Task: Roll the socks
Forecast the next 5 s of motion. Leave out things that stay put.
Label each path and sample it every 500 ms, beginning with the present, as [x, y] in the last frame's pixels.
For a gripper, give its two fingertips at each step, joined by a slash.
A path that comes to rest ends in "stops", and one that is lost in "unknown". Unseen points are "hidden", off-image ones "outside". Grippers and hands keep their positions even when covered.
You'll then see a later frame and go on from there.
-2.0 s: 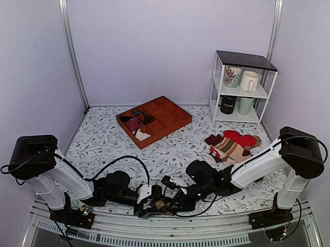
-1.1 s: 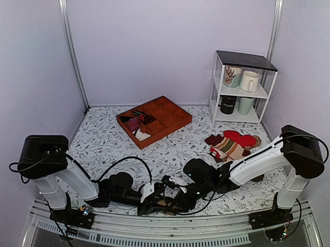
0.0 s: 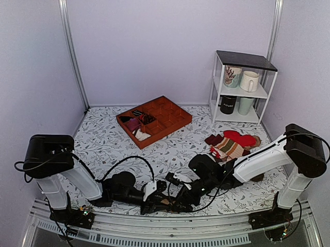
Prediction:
brown argyle sock roll: [169, 205] [169, 205] [167, 205] [165, 159] [156, 122] [154, 122] [154, 125] [154, 125] [157, 130] [158, 132] [160, 134]
red-brown compartment tray: [154, 121] [154, 121] [154, 121] [154, 121] [154, 121] [154, 121] [154, 121] [155, 122] [155, 125] [155, 128] [155, 129]
robot's left gripper: [168, 200]/[169, 207] [168, 200]/[169, 206] [157, 189]/[162, 208] [136, 164]/[147, 180] [113, 152]/[128, 159] [110, 152]/[125, 157] [110, 150]/[124, 156] [109, 151]/[124, 157] [109, 152]/[124, 159] stops
robot's right gripper: [172, 209]/[176, 199] [172, 209]/[174, 204] [172, 206]/[173, 203] [171, 166]/[173, 164] [160, 118]/[162, 117] [156, 126]/[159, 125] [159, 127]/[161, 125] [161, 130]/[163, 128] [164, 136]/[166, 133] [166, 140]/[167, 138] [166, 141]/[170, 136]

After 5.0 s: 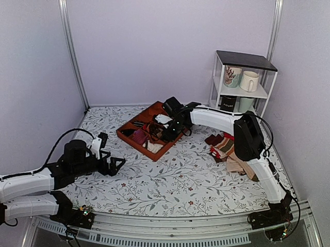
brown argyle sock roll: [160, 134] [163, 137] stops
robot's right gripper: [166, 142]/[170, 136] [164, 145]/[170, 138] [165, 147]/[171, 139] [164, 140]/[172, 132] [161, 138]/[167, 129] [158, 141]/[163, 134] [160, 138]/[161, 136] [160, 141]/[161, 140] [160, 143]/[162, 141] [159, 143]/[164, 136] [159, 136]/[169, 126]

